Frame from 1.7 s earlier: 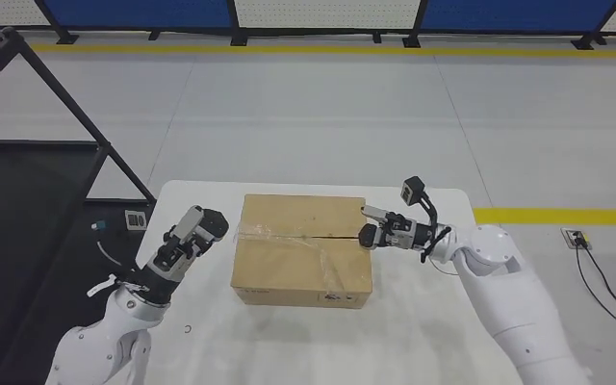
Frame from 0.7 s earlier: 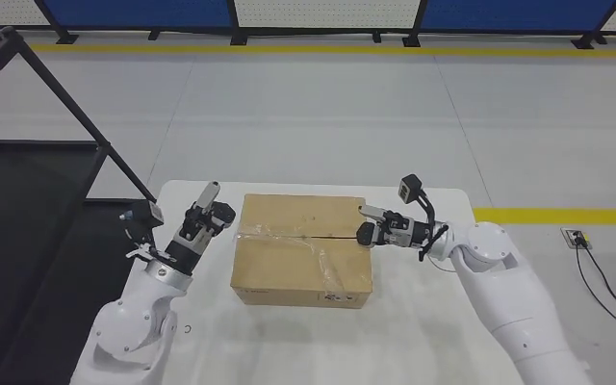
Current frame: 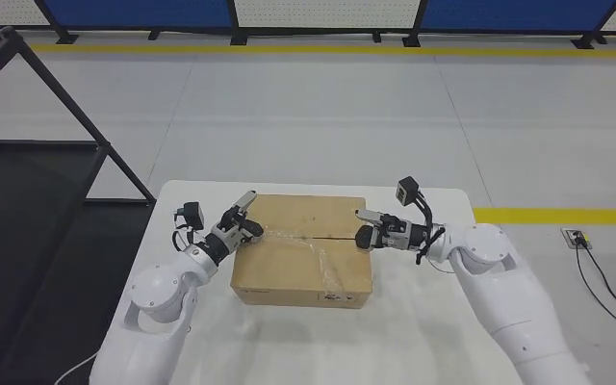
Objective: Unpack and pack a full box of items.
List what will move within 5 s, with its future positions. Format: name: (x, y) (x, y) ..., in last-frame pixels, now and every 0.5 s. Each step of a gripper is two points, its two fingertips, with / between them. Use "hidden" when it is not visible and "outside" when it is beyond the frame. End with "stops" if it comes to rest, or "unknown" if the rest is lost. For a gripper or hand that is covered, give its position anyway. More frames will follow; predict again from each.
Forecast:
robot's right gripper: (358, 210)/(358, 238) (363, 235)/(360, 252) (374, 280)/(369, 284) (354, 323)/(357, 321) (336, 326)/(344, 314) (330, 321)/(335, 306) (339, 321)/(330, 307) (348, 280)/(329, 277) (363, 229)/(347, 239) (357, 219)/(346, 240) (337, 209)/(336, 234)

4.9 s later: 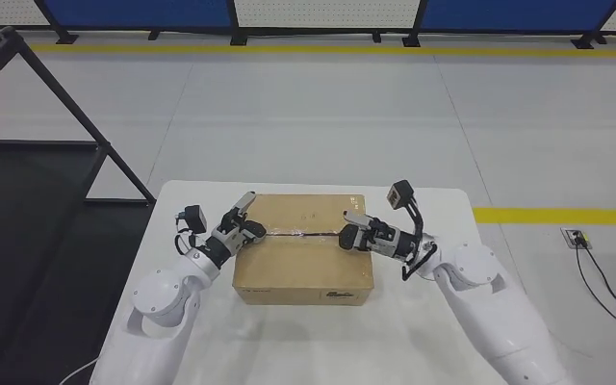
robot's left gripper: (259, 228)/(251, 191) (260, 228)/(252, 192) (260, 228)/(253, 191) (261, 228)/(254, 192) (261, 227)/(254, 191) (261, 227)/(254, 190) (247, 215)/(232, 178) (198, 221)/(162, 185) (188, 219)/(150, 184) (182, 220)/(142, 186) (200, 232)/(167, 199)
robot's right gripper: (347, 212)/(341, 236) (302, 213)/(312, 238) (299, 208)/(309, 236) (311, 203)/(314, 232) (330, 205)/(333, 237) (362, 202)/(358, 235) (384, 200)/(373, 234) (370, 191)/(359, 226) (331, 198)/(334, 236) (289, 203)/(302, 237) (250, 205)/(272, 239)

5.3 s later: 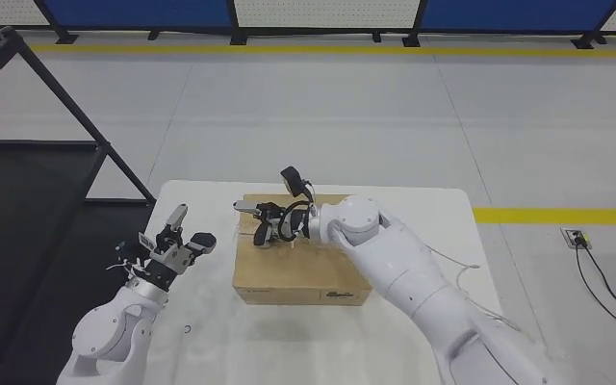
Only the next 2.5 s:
robot's left gripper: (210, 237)/(181, 204) (197, 241)/(159, 210) (207, 237)/(173, 204) (221, 226)/(192, 192) (227, 226)/(201, 192) (226, 226)/(199, 193)
robot's right gripper: (236, 202)/(259, 237) (225, 201)/(249, 237) (245, 203)/(265, 236) (285, 201)/(294, 231) (313, 197)/(302, 222) (343, 211)/(342, 238)

